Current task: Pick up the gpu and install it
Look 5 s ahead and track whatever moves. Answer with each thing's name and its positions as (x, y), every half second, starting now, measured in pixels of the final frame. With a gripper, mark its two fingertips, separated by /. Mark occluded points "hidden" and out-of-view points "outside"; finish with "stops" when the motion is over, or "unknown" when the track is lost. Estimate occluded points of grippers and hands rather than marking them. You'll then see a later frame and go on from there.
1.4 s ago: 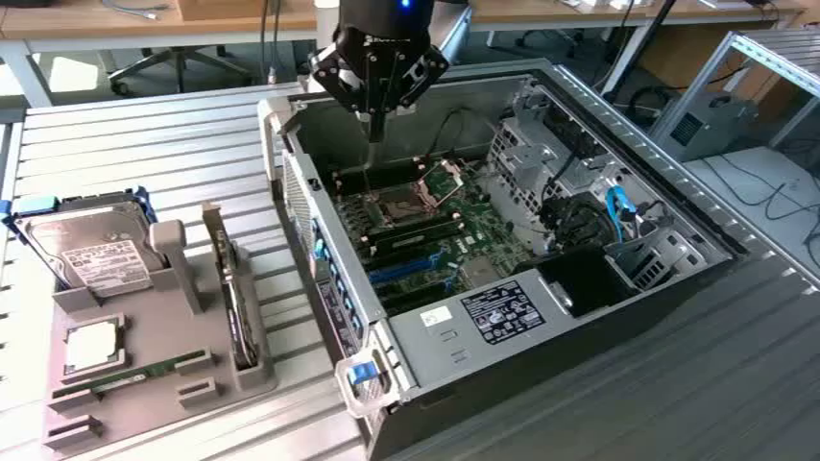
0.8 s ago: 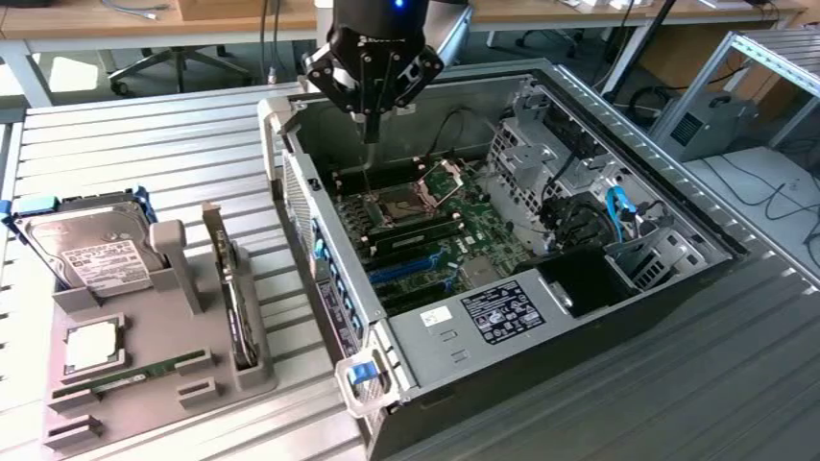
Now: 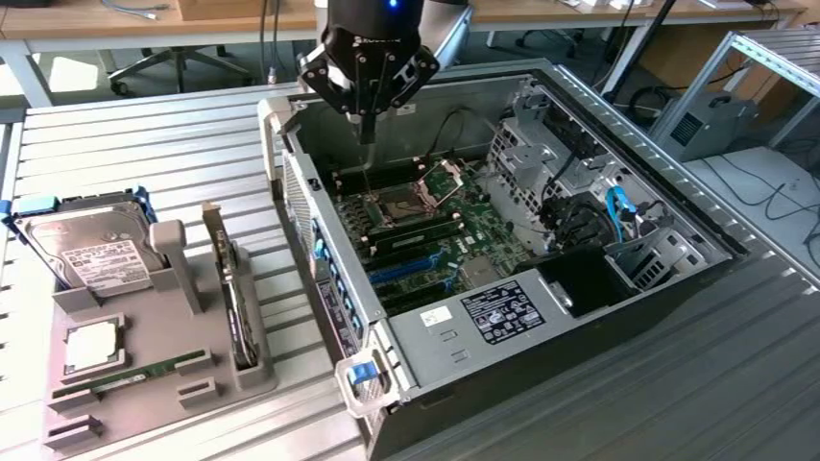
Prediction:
gripper: (366, 138)/(365, 138) (363, 139)/(362, 139) (361, 139)/(360, 139) (358, 139)/(358, 140) (357, 140)/(356, 140) (356, 140)/(355, 140) (355, 140)/(355, 140) stops

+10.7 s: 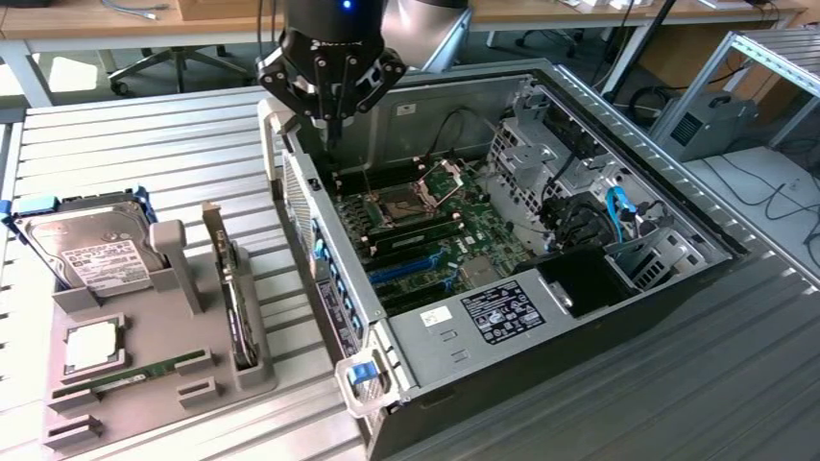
gripper: (334, 144)/(334, 144) (331, 144)/(330, 145) (329, 145)/(328, 145) (328, 145)/(327, 145) (327, 145)/(326, 145) (326, 145)/(325, 145) (324, 146)/(323, 146) (323, 146)/(322, 146) (318, 148)/(317, 148) stops

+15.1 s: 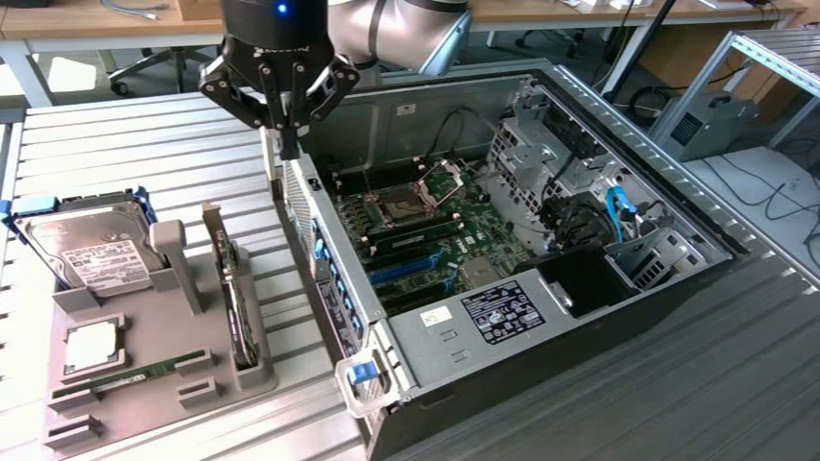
gripper: (292, 154)/(291, 154) (291, 154)/(290, 155) (290, 155)/(289, 155) (289, 155)/(288, 155) (287, 155)/(286, 156) (285, 156)/(284, 156) (283, 156)/(283, 156) (265, 160)/(264, 160) (251, 164)/(250, 164) (242, 166)/(242, 166) (241, 166)/(240, 166)

